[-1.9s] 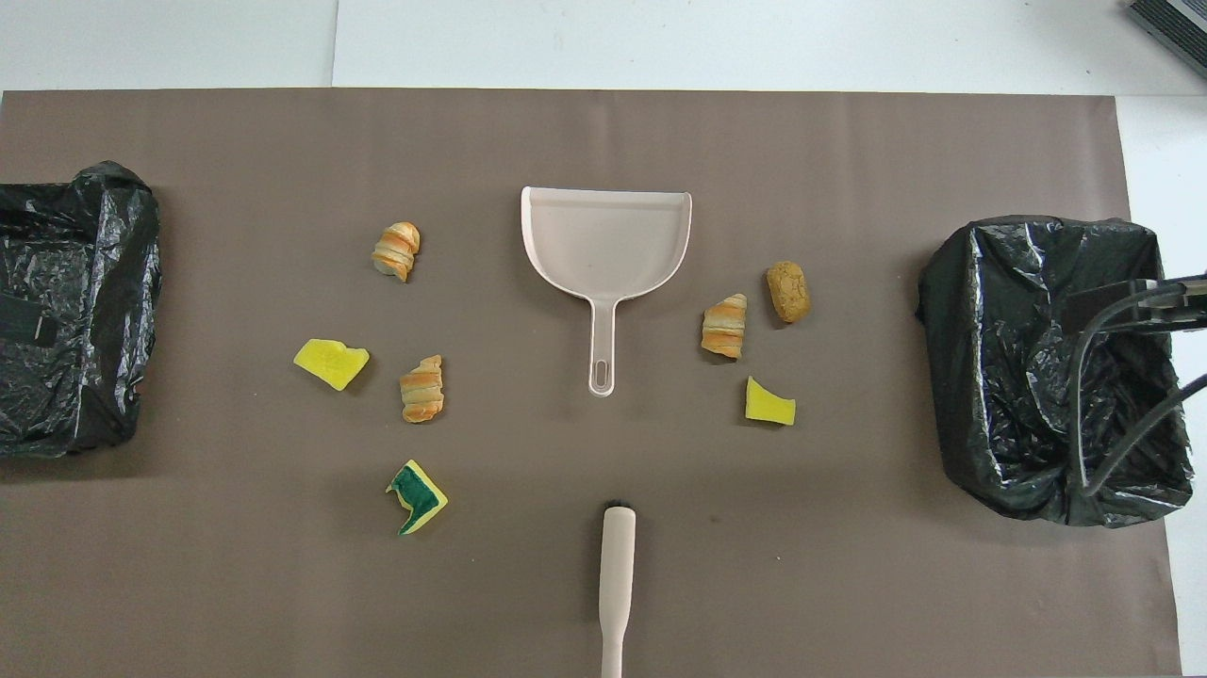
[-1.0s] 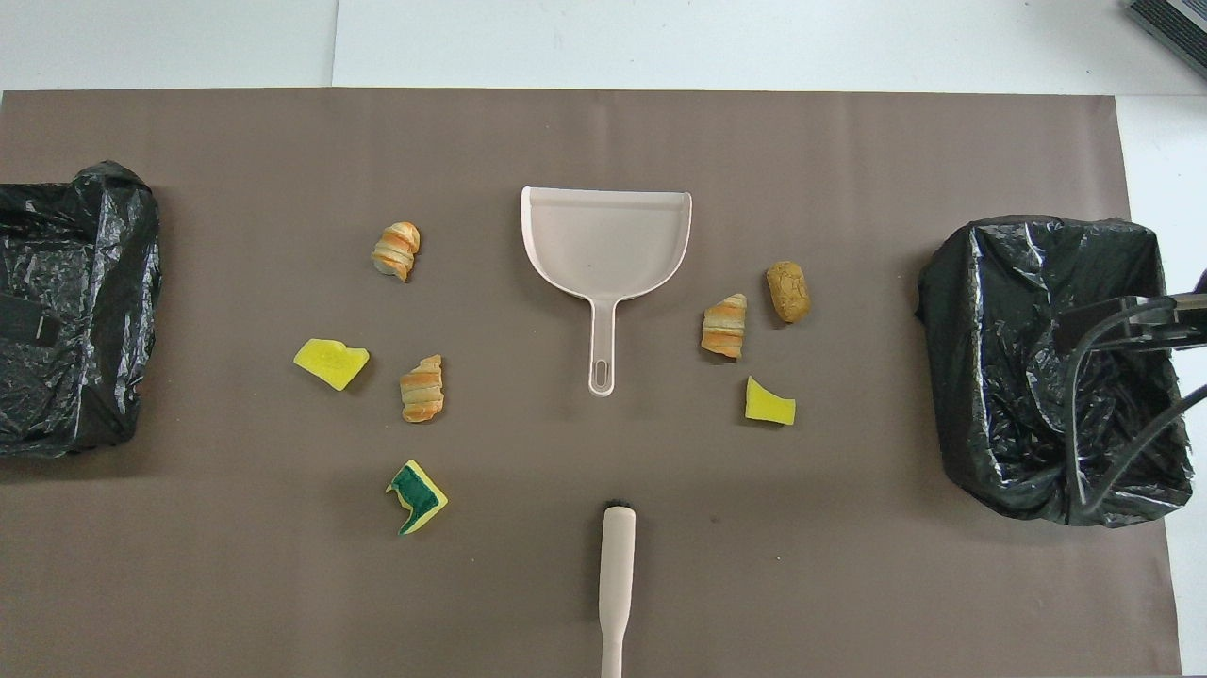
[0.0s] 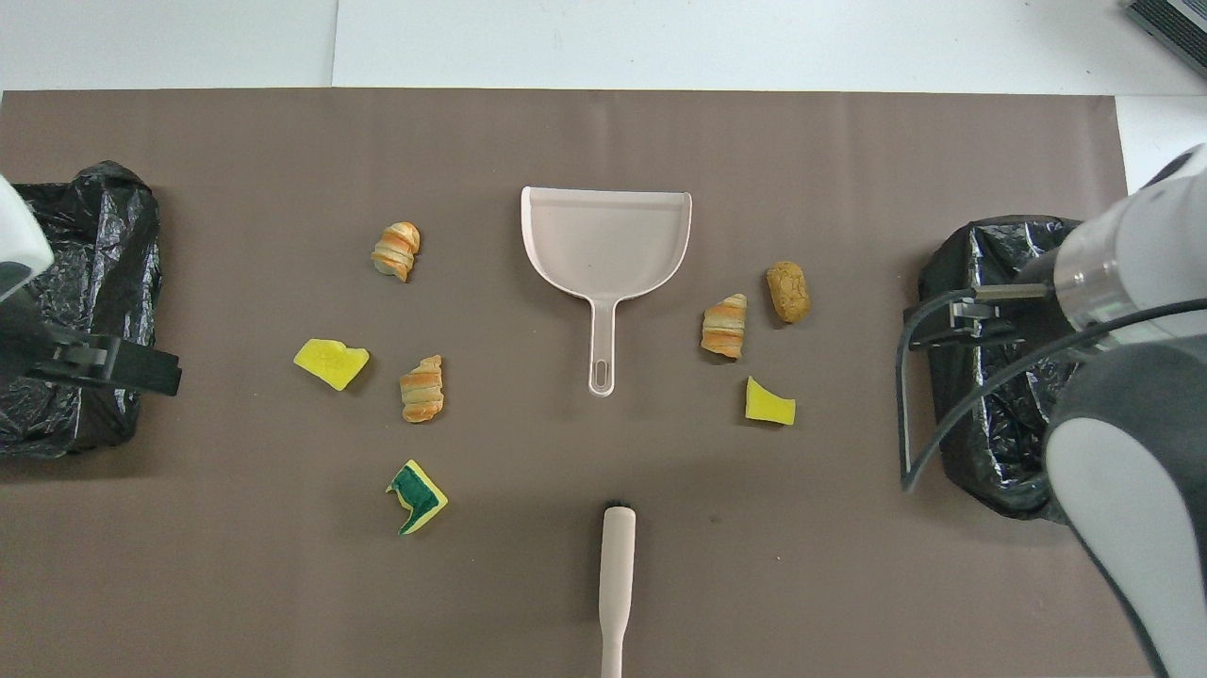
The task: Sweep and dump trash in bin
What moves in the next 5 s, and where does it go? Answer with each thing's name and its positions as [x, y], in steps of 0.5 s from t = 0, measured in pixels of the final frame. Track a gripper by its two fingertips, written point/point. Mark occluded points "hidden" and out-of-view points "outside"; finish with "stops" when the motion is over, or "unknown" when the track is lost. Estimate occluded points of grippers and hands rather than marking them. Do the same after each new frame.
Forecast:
beige dustpan: [605, 256] [605, 256] [605, 256] [605, 256] [605, 256] [605, 256] [627, 248] [661, 208] [732, 222] [713, 295] [671, 348]
beige hand brush: [615, 595] [615, 595] [615, 595] [615, 595] [615, 595] [615, 595] [615, 595] [612, 590] [532, 520] [410, 417] [282, 364]
robot's left gripper: [171, 381]/[57, 367] [435, 503]/[335, 489] [577, 611]/[487, 595] [640, 663]/[561, 649] [648, 672]/[573, 659] [647, 676]/[578, 666] outside [624, 676]/[604, 674] [558, 588]/[536, 590] [425, 467]/[403, 469] [288, 413]/[265, 413]
robot's right gripper: [1015, 338]/[913, 336] [811, 276]/[727, 267] [683, 306]/[609, 297] [650, 332]/[579, 323] [634, 354]/[564, 350] [621, 355]/[581, 353] [632, 344]/[609, 342] [687, 311]/[661, 313] [819, 330]/[791, 338] [833, 372]/[816, 392] [798, 396]/[787, 419]

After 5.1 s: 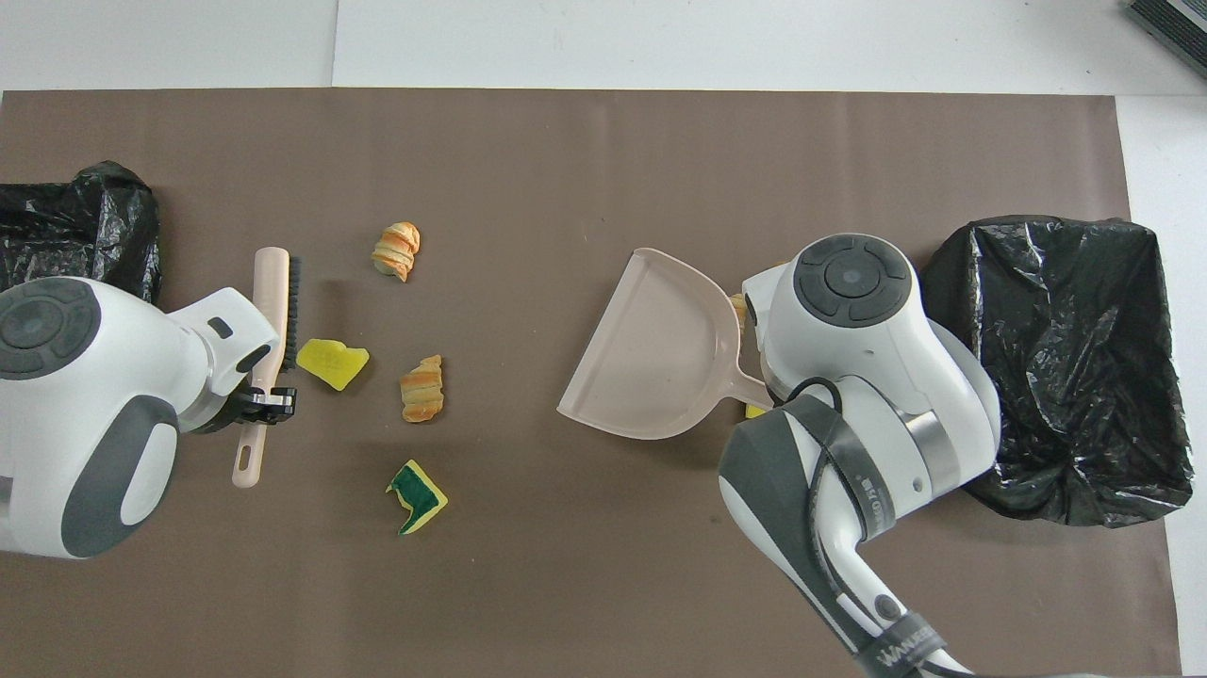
beige dustpan: [666, 354] [658, 358] [642, 365] [636, 367] [633, 370] [622, 378] stops
beige hand brush: [266, 358] [257, 390] [329, 417] [361, 445] [365, 516] [397, 574] [422, 524] [462, 464] [515, 458] [467, 431] [419, 405]
striped croissant piece: [422, 388] [422, 388] [439, 391] [450, 394] [453, 395] [453, 395] [459, 389] [504, 356] [562, 327] stops
yellow sponge piece: [332, 362] [332, 362] [384, 358] [418, 355] [426, 354] [426, 354] [429, 347] [443, 321] stops
green and yellow sponge piece: [417, 495] [417, 495] [417, 495] [417, 495] hidden [418, 489] [429, 452] [486, 389] [566, 383] [562, 373] [558, 363]
robot's left gripper: [275, 413]/[252, 413] [260, 442]/[238, 442] [332, 465]/[310, 465] [400, 486]/[378, 489] [391, 553]/[369, 562] [435, 625]/[415, 638] [459, 563]/[440, 574] [478, 500]/[457, 505] [556, 517]/[536, 516] [541, 528]/[520, 526] [434, 471]/[412, 469]
robot's right gripper: [795, 396]/[785, 420] [790, 380]/[784, 404] [775, 380]/[770, 403] [762, 382]/[757, 405] [762, 381]/[757, 404] [749, 389]/[744, 413] [748, 391]/[744, 414] [748, 398]/[743, 421] stops

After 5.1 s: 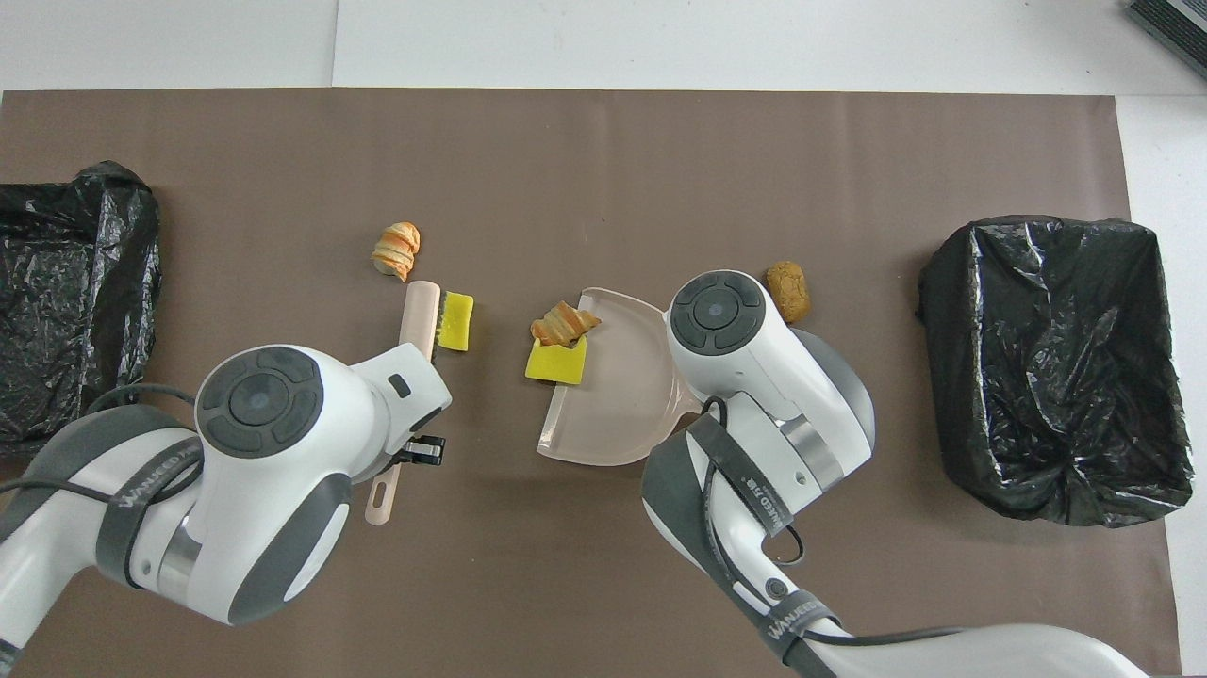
beige dustpan: [622, 380] [622, 379] [621, 379] [621, 379] [621, 379] [621, 379] [636, 362] [733, 329] [924, 302] [1145, 331] hidden
beige hand brush: [405, 397] [332, 299] [355, 290] [460, 355] [548, 419] [546, 450] [509, 492] [509, 546] [551, 594] stops
small striped croissant: [396, 250] [396, 250] [424, 259] [511, 302] [596, 353] [609, 363] [622, 347] [714, 313] [897, 285] [1130, 323] [1195, 355]
striped croissant piece: [562, 324] [564, 322] [564, 322] [591, 331] [636, 344] [649, 348] [664, 333] [761, 302] [950, 276] [1169, 299] hidden
yellow sponge piece: [451, 318] [451, 318] [451, 319] [507, 363] [590, 423] [601, 431] [603, 413] [687, 378] [869, 358] [1119, 406] [1189, 438]
green and yellow sponge piece: [556, 360] [555, 358] [554, 358] [588, 377] [635, 402] [642, 402] [655, 387] [750, 360] [939, 341] [1164, 369] hidden
robot's left gripper: [405, 448]/[384, 445] [317, 335]/[296, 331] [328, 331]/[309, 326] [462, 403]/[443, 398] [569, 479]/[549, 475] [550, 499]/[529, 498] [525, 527]/[503, 528] [520, 610]/[498, 612] outside stops
robot's right gripper: [749, 401]/[743, 424] [747, 402]/[741, 425] [745, 400]/[739, 423] [745, 400]/[739, 423] [745, 400]/[739, 423] [745, 400]/[739, 423] [756, 391]/[750, 414] [843, 361]/[834, 386] [1085, 362]/[1075, 389] outside outside

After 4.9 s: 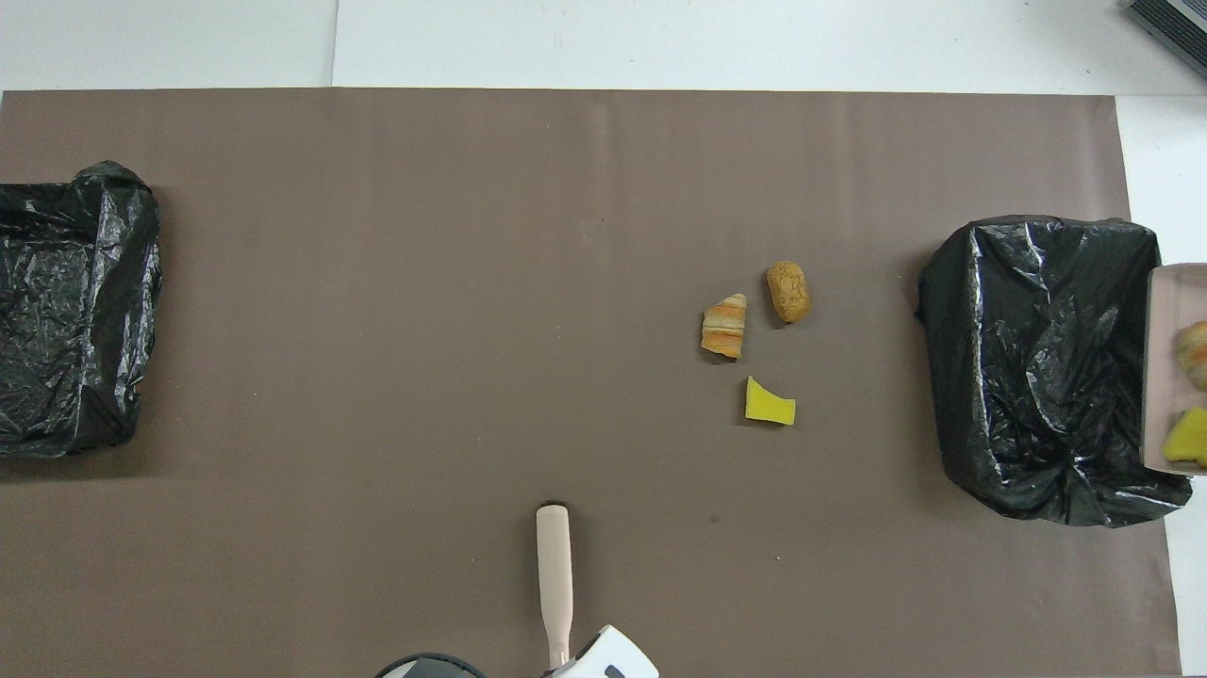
beige dustpan: hidden [1198, 377] [1191, 377] [1192, 348] [1109, 288] [864, 228] [692, 229] [605, 256] [552, 278] [550, 290] [549, 292]
small striped croissant: [1198, 354] [1169, 365] [1058, 400] stops
yellow sponge piece: [1192, 437] [1171, 444] [1119, 443] [1137, 444] [1137, 444] hidden [1137, 444] stops
robot's left gripper: outside outside [583, 675]/[546, 676] [584, 597]/[503, 596] [443, 438]/[341, 429] [279, 352]/[160, 347] [231, 322]/[114, 309] [214, 336]/[95, 321] [202, 349]/[82, 336] [199, 349]/[80, 336] [212, 334]/[94, 320]
robot's right gripper: outside outside outside outside outside [988, 354]/[960, 371] [735, 361]/[709, 365] [609, 382]/[583, 383] [567, 390]/[543, 391] [570, 403]/[537, 404] [620, 402]/[546, 410]

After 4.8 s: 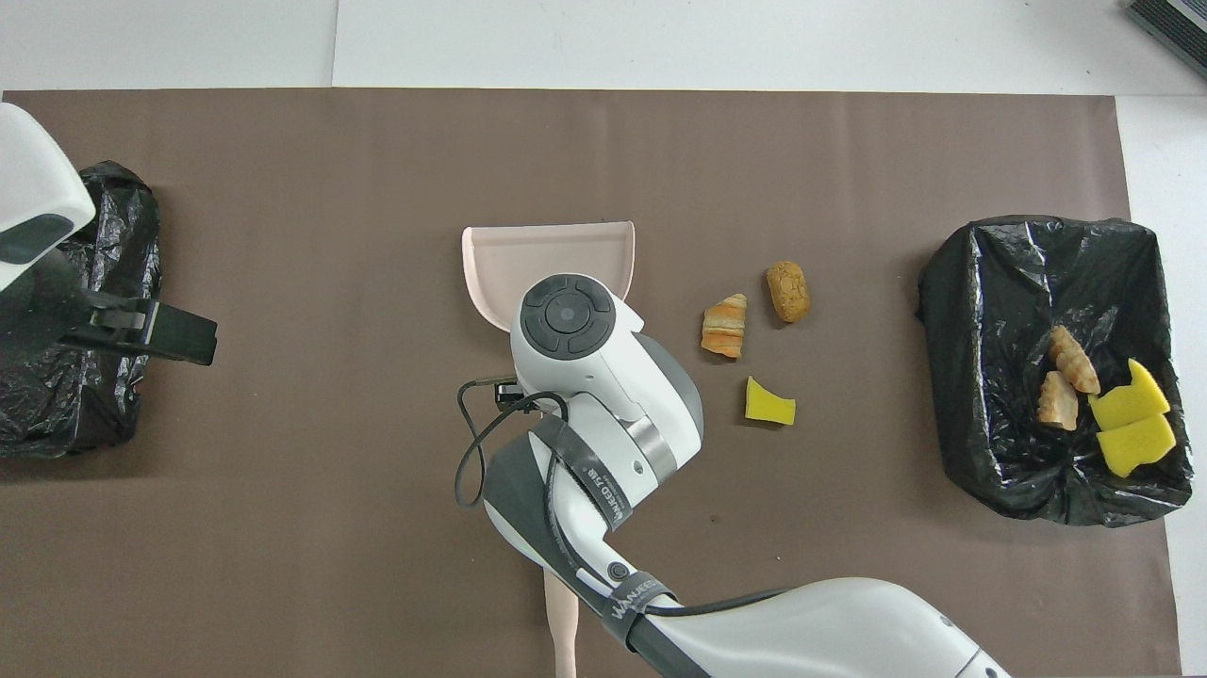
beige dustpan: [549, 292] [549, 292] [549, 292] [549, 292] [549, 292] [551, 294] [527, 279] [513, 269] [527, 301] [567, 343] [591, 371]
beige hand brush: [560, 601] [560, 601] [560, 601] [560, 601] [560, 601] [560, 601] [572, 599] [657, 555] [803, 447] [840, 381] [814, 364]
robot's left gripper: [203, 349]/[84, 335] [256, 318]/[143, 302] [476, 287]/[388, 280] [587, 340]/[515, 337] [593, 360]/[525, 356] [566, 359]/[536, 357] [533, 348]/[509, 345] [469, 337]/[448, 323] [459, 351]/[445, 331] [502, 391]/[491, 368] [514, 406]/[506, 383]
robot's right gripper: [591, 399]/[531, 404] [640, 454]/[557, 464] [646, 601]/[561, 616] [615, 675]/outside outside outside outside [667, 648]/[644, 649] [833, 512]/[811, 516] [905, 404]/[884, 411] [851, 408]/[832, 414]

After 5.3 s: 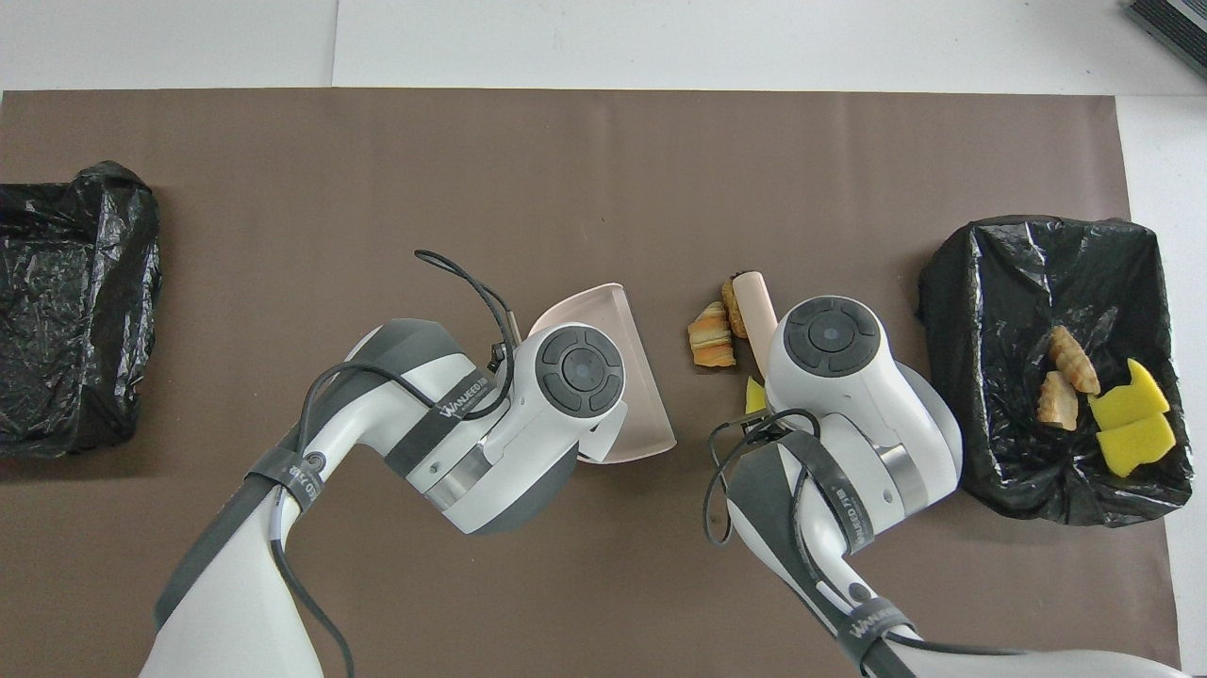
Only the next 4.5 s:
beige dustpan: [592, 379] [590, 381] [590, 382] [592, 387] [595, 405] [595, 413] [569, 396] [501, 355] [360, 290] [165, 250]
beige hand brush: [777, 379] [719, 404] [688, 420] [789, 437] [788, 463] [705, 487] [683, 488] [678, 499] [621, 557] [581, 585]
striped croissant piece: [711, 335] hidden hidden hidden hidden hidden hidden [490, 389] [347, 331] [152, 299]
brown nugget: [739, 309] [658, 334] [579, 352] [562, 361] [575, 376] [574, 383] [554, 366] [494, 324] [349, 261] [150, 225]
small yellow sponge wedge: [766, 399] [740, 405] [732, 410] [730, 411] [720, 415] [686, 435] hidden [538, 399] [401, 335] [209, 302]
robot's left gripper: [512, 417]/[505, 394] [510, 420]/[503, 396] [508, 422]/[502, 399] [509, 425]/[503, 401] [513, 438]/[508, 414] [512, 445]/[507, 421] [493, 425]/[490, 401] [419, 372]/[418, 347] [258, 314]/[253, 288] [58, 293]/[50, 266]
robot's right gripper: [801, 430]/[783, 436] [708, 475]/[690, 479] [673, 491]/[655, 494] [827, 496]/[807, 501] [832, 522]/[813, 528] [710, 556]/[692, 560] [690, 551]/[671, 554] [712, 550]/[691, 550] [633, 646]/[610, 647] outside

